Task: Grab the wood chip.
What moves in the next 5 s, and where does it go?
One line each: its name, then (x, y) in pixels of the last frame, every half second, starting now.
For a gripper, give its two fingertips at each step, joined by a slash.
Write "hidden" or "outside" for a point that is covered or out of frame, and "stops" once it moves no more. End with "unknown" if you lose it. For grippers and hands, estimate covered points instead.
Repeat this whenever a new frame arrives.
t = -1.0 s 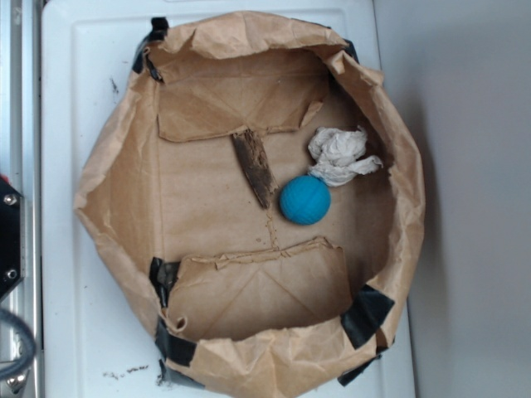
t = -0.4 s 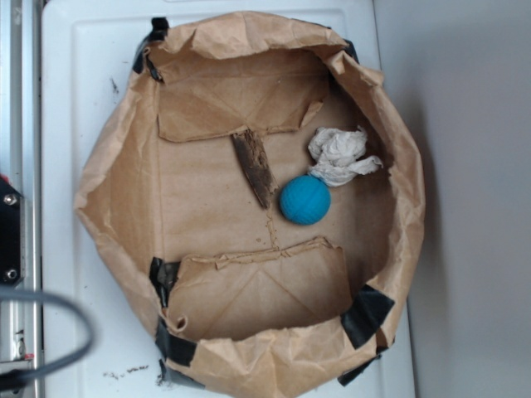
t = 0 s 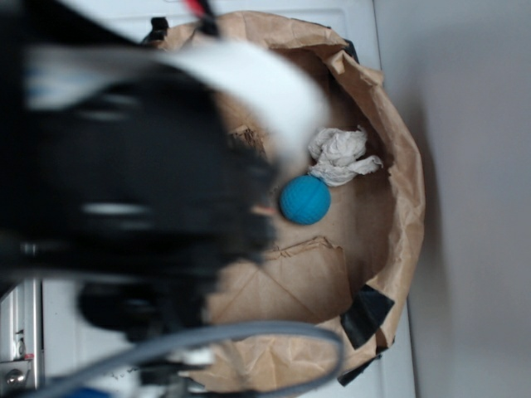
blue ball: (304, 200) hidden (304, 200) (304, 200) (304, 200) (304, 200) (304, 200) (304, 200) (304, 200) (318, 213) (312, 215)
black robot gripper: (141, 249)/(141, 170) (231, 232)/(244, 152) (242, 209)/(284, 145) (231, 188)/(291, 135) (234, 185)/(295, 137) (236, 184)/(297, 138) (237, 182)/(297, 138) (240, 177)/(294, 138) (251, 172)/(290, 143) (265, 170)/(280, 156) (262, 164)/(279, 150)

